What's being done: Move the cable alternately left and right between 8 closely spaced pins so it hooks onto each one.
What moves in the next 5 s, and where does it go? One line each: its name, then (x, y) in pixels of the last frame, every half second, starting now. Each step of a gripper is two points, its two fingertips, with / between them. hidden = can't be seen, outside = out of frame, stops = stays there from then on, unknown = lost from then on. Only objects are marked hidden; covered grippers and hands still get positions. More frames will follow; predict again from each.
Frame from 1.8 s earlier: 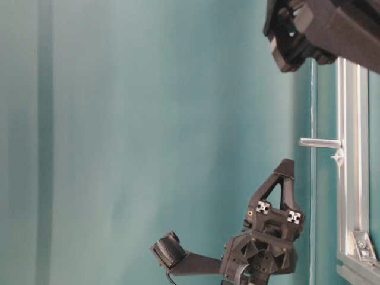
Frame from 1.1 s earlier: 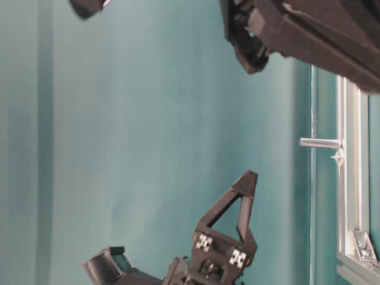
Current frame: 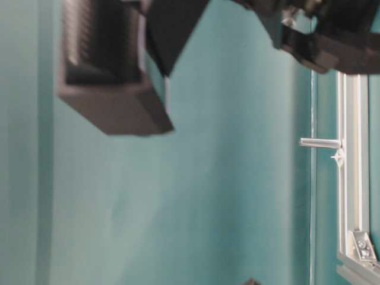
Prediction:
robot's left gripper: (245, 277)/(247, 283) outside outside outside outside outside outside outside outside stops

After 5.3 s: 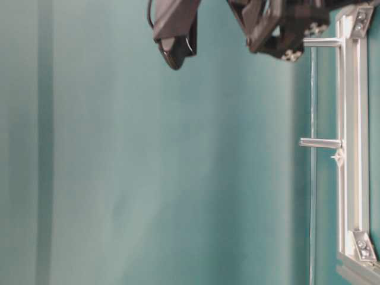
robot's right gripper: (378, 3)/outside (370, 30)/(370, 15) (378, 100)/(379, 85) outside outside outside outside outside outside outside outside

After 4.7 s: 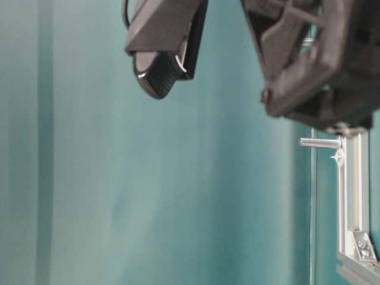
robot's right gripper: outside outside outside outside outside outside outside outside outside outside (363, 221)/(364, 204)

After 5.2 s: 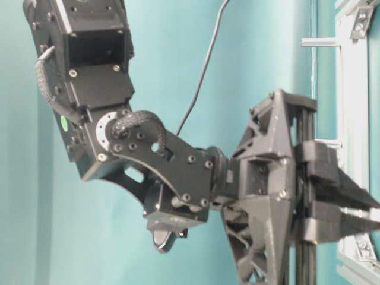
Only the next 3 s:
robot's right gripper: (365, 235)/(367, 217) (371, 282)/(373, 264) outside outside outside outside outside

